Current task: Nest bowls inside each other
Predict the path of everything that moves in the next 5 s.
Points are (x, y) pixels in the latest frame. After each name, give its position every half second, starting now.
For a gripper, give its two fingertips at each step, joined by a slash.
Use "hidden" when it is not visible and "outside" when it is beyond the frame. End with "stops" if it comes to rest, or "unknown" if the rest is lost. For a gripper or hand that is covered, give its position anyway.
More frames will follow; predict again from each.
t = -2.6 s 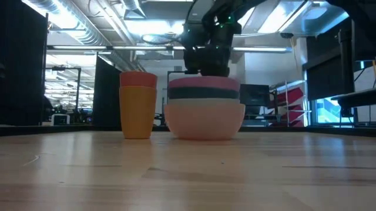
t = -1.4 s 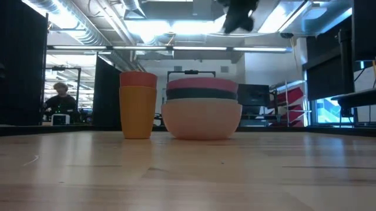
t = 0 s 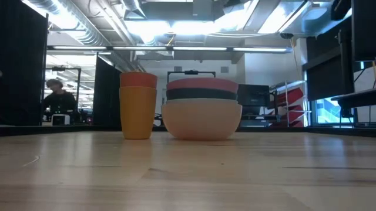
robot's left gripper: outside outside outside outside outside outside outside outside (91, 9)/(91, 9) (95, 35)/(95, 35) (96, 48)/(96, 48)
robot's right gripper: outside outside outside (293, 28)/(293, 28) (287, 62)/(287, 62) (287, 65)/(287, 65) (287, 68)/(287, 68) (285, 59)/(285, 59) (285, 55)/(285, 55) (285, 59)/(285, 59) (286, 60)/(286, 60)

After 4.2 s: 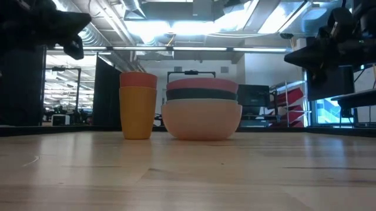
robot's left gripper: (93, 19)/(93, 19) (95, 45)/(95, 45) (96, 48)/(96, 48) stops
robot's right gripper: (285, 57)/(285, 57) (286, 60)/(286, 60) (286, 60)/(286, 60) (287, 61)/(287, 61) (291, 58)/(291, 58) (291, 60)/(291, 60) (293, 58)/(293, 58) (306, 50)/(306, 50) (308, 47)/(308, 47) (306, 40)/(306, 40) (306, 43)/(306, 43)

